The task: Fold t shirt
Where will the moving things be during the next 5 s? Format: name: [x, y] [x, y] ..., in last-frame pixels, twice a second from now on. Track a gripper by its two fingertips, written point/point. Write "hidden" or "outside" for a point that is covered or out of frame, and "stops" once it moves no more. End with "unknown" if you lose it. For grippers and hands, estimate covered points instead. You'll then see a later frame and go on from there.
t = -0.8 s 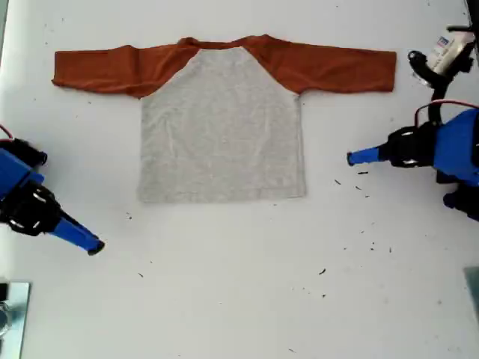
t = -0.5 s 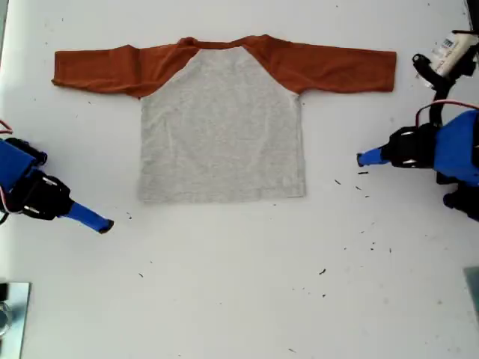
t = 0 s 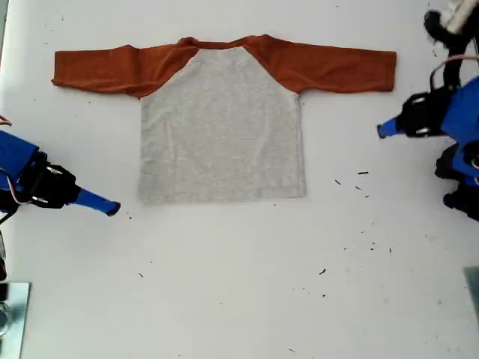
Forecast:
gray and orange shirt: [223, 111] [223, 111] [223, 111] [245, 107] [226, 111] [226, 111] [226, 111] [226, 111] [226, 111] [226, 111] [222, 111]
robot's left gripper: [113, 211]/[113, 211] [114, 210]/[114, 210] [114, 210]/[114, 210] [116, 207]/[116, 207] [116, 206]/[116, 206] [116, 206]/[116, 206] [122, 197]/[122, 197] [95, 118]/[95, 118] [58, 66]/[67, 55] [74, 87]/[92, 68] [84, 82]/[85, 82]
robot's right gripper: [385, 131]/[382, 131] [421, 18]/[380, 26] [414, 62]/[382, 66] [413, 44]/[410, 44] [259, 106]/[242, 120] [351, 114]/[338, 117] [372, 153]/[369, 153] stops

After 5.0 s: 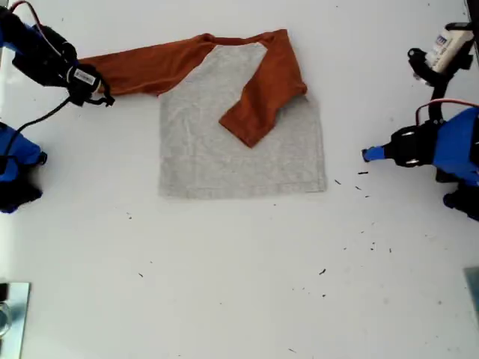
gray and orange shirt: [222, 111] [237, 116] [238, 115] [238, 115] [238, 115] [238, 115] [234, 117] [241, 138] [242, 173] [236, 129] [236, 126]
robot's left gripper: [84, 82]/[85, 82] [196, 98]/[207, 93] [214, 113]/[229, 111] [133, 124]/[134, 124] [130, 157]/[153, 150] [153, 172]/[183, 165] [163, 183]/[169, 182] [177, 203]/[178, 203] [172, 231]/[173, 231] [148, 74]/[170, 56] [130, 148]/[142, 137]
robot's right gripper: [371, 156]/[369, 156] [371, 156]/[369, 156] [371, 156]/[369, 156] [371, 156]/[369, 156] [373, 149]/[362, 149] [341, 153]/[309, 159] [324, 165]/[311, 168] [321, 176]/[317, 176] [322, 193]/[319, 195] [348, 60]/[329, 48] [361, 139]/[341, 132]

